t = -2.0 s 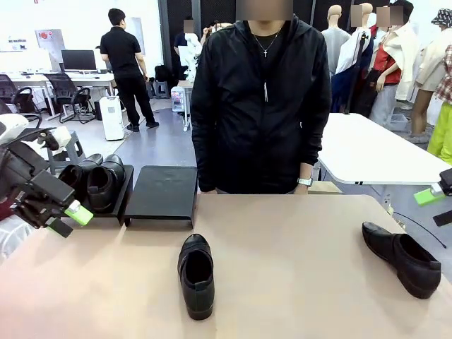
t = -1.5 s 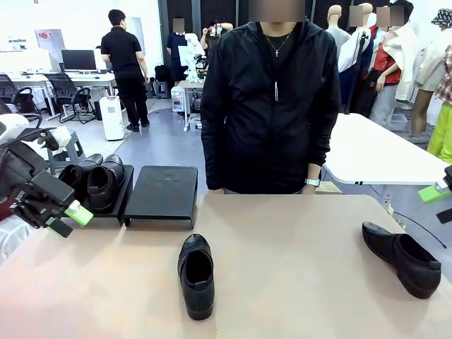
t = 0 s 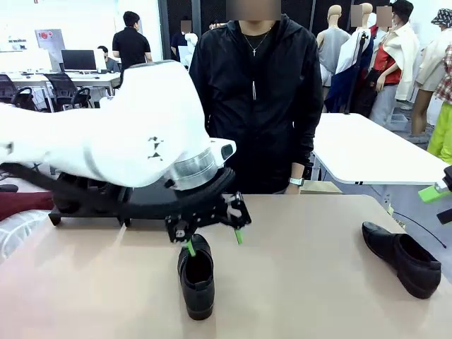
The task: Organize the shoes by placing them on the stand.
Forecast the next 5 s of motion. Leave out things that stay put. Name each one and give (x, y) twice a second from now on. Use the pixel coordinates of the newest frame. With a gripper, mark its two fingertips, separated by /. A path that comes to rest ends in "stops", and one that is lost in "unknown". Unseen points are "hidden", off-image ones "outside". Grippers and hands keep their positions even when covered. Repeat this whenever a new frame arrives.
black leather shoe: (196, 276) (196, 276) (196, 276) (196, 276) (196, 276) (197, 276) (195, 273) (180, 258) (119, 218) (128, 227) (128, 192)
robot's left gripper: (239, 239)/(196, 249) (241, 232)/(200, 241) (233, 245)/(195, 251) (233, 260)/(197, 266) (234, 268)/(203, 272) (224, 273)/(209, 275) (216, 274)/(215, 274) (198, 256)/(196, 256) (137, 219)/(135, 219) (143, 225)/(141, 225) (126, 190)/(125, 189)

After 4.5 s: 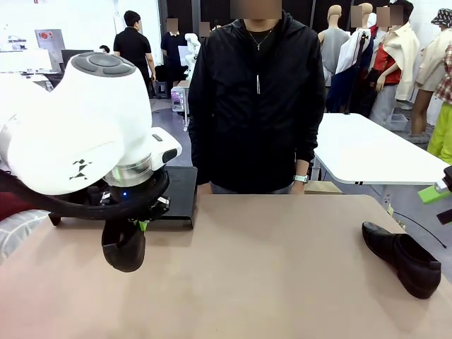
black leather shoe: (128, 227) (128, 192) (136, 172) (147, 178) (150, 183) stops
robot's left gripper: (143, 225)/(141, 225) (126, 190)/(125, 189) (146, 170)/(145, 170) (157, 179)/(156, 179) (160, 183)/(154, 182) (164, 169)/(143, 165) (166, 195)/(135, 189) (116, 192)/(91, 202) (113, 184)/(88, 196) (121, 194)/(97, 206) (124, 199)/(100, 210)

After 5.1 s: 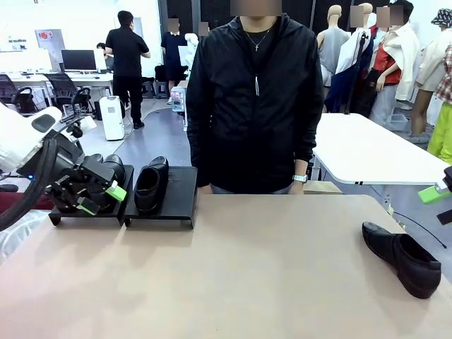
black leather shoe: (403, 259) (403, 259) (403, 259) (403, 259) (403, 259) (403, 259) (403, 260) (404, 264) (405, 268) stops
robot's right gripper: (442, 222)/(424, 199) (442, 222)/(424, 199) (436, 241)/(406, 234) (436, 238)/(406, 237) (415, 225)/(386, 227) (413, 232)/(383, 232) (406, 239)/(378, 238) (405, 241)/(377, 239) (410, 248)/(380, 246) (412, 250)/(381, 248) (415, 259)/(382, 257)

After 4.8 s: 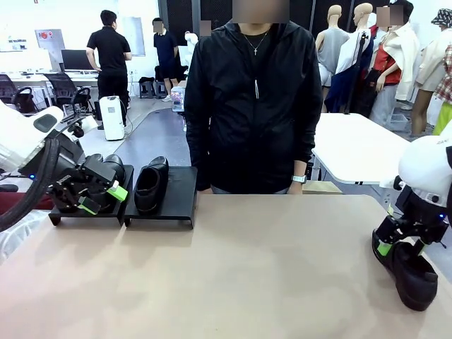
black leather shoe: (406, 270) (406, 270) (406, 270) (405, 270) (403, 258) (379, 239) (281, 265) (242, 270) (228, 271) (232, 279) (229, 286)
robot's right gripper: (415, 253)/(383, 251) (414, 265)/(381, 263) (407, 268)/(380, 266) (397, 264)/(386, 264) (394, 259)/(393, 259) (370, 231)/(369, 231) (276, 258)/(275, 259) (225, 261)/(223, 261) (219, 262)/(218, 262) (227, 269)/(225, 268) (223, 272)/(216, 270)

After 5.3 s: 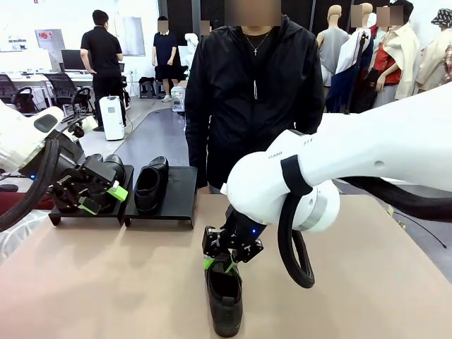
robot's left gripper: (124, 197)/(99, 208) (124, 197)/(99, 208) (124, 197)/(99, 208) (124, 197)/(99, 208) (124, 197)/(99, 208) (124, 197)/(99, 208) (185, 240)/(150, 250) (216, 261)/(176, 267) (223, 266)/(183, 271) (222, 278)/(185, 282) (222, 283)/(189, 287)
robot's right gripper: (224, 270)/(206, 266) (276, 260)/(246, 248) (378, 243)/(357, 223) (391, 241)/(374, 220) (398, 237)/(383, 215) stops

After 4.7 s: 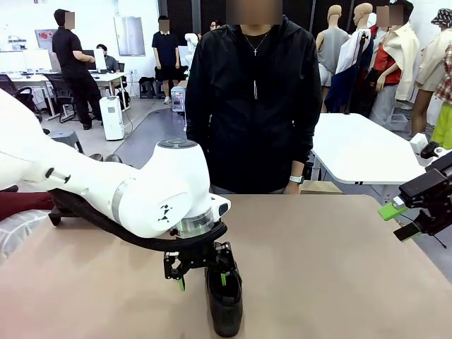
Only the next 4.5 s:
black leather shoe: (224, 289) (224, 289) (222, 289) (223, 266) (195, 242) (194, 241) (187, 207) (182, 171) (185, 173) (178, 181)
robot's left gripper: (223, 282)/(186, 286) (217, 285)/(192, 288) (211, 289)/(204, 289) (210, 270)/(209, 270) (179, 244)/(177, 244) (181, 249)/(179, 249) (172, 209)/(170, 209) (173, 170)/(172, 171) (175, 175)/(174, 175) (171, 177)/(169, 177)

